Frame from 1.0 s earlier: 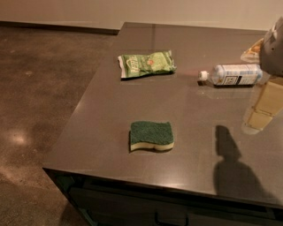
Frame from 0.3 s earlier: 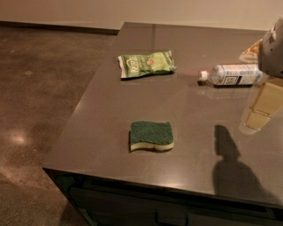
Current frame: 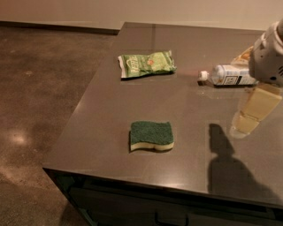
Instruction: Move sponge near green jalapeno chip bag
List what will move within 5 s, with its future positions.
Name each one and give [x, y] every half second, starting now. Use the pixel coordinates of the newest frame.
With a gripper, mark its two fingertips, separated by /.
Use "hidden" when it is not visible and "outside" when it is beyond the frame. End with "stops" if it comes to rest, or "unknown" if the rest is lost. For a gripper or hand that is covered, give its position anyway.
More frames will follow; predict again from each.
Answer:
green and yellow sponge: [152, 136] [152, 136] [152, 136] [152, 136] [152, 136] [152, 135] [153, 133] [155, 126] [161, 107] [160, 95] [159, 83]
robot gripper with beige fingers: [237, 134]/[233, 64] [215, 141]/[211, 77] [194, 145]/[195, 87] [180, 154]/[180, 97] [169, 161]/[168, 104] [161, 162]/[160, 109] [158, 151]/[159, 114] [158, 137]/[160, 112] [163, 117]/[168, 95] [161, 104]/[166, 83] [159, 91]/[164, 72]

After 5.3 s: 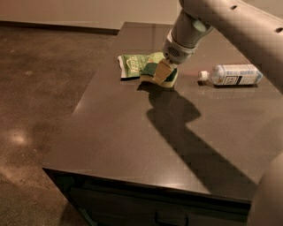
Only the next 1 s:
robot gripper with beige fingers: [157, 82]/[163, 64] [154, 81]/[161, 63] [152, 79]/[159, 61]

